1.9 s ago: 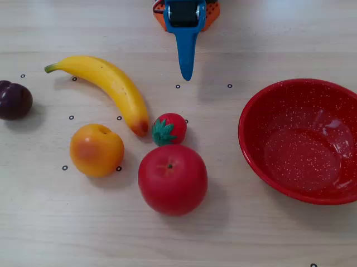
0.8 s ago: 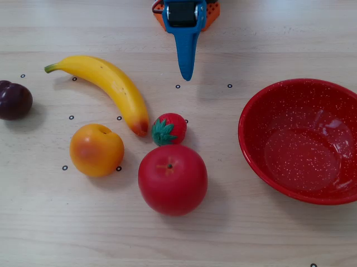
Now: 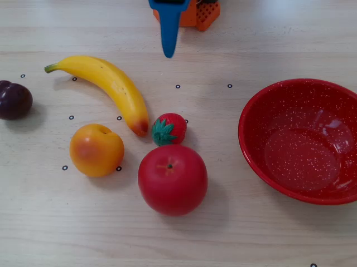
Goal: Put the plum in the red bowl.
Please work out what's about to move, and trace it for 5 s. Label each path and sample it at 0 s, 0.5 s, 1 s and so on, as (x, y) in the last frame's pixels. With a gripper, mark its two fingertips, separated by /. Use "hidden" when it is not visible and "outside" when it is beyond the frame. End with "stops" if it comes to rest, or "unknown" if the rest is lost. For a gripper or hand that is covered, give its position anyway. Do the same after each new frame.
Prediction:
dark purple plum: (12, 100) (12, 100) (12, 100) (11, 100) (10, 101) (8, 102) (7, 104) (9, 100) (8, 101) (4, 103) (6, 106)
blue gripper: (169, 54)/(169, 57) (104, 29)/(100, 33) (46, 48)/(29, 68) (21, 56)/(1, 85) (18, 58)/(1, 89) (15, 59)/(0, 94) (21, 65)/(0, 102) (27, 78)/(0, 110) (26, 84)/(0, 113) (24, 85)/(0, 114) (19, 90)/(0, 118)

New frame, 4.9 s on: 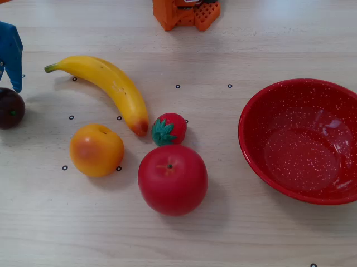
dark purple plum: (5, 108) (10, 97) (11, 78) (22, 42) (131, 71) (239, 100) (307, 127) (312, 152) (317, 172) stops
blue gripper: (18, 92)/(0, 120) (22, 84)/(0, 114) (23, 68)/(0, 98) (30, 34)/(25, 59) (130, 52)/(150, 81) (231, 70)/(275, 102) (276, 67)/(325, 96) (240, 34)/(263, 48) (208, 11)/(211, 15) (196, 35)/(197, 38) (183, 58)/(184, 62)

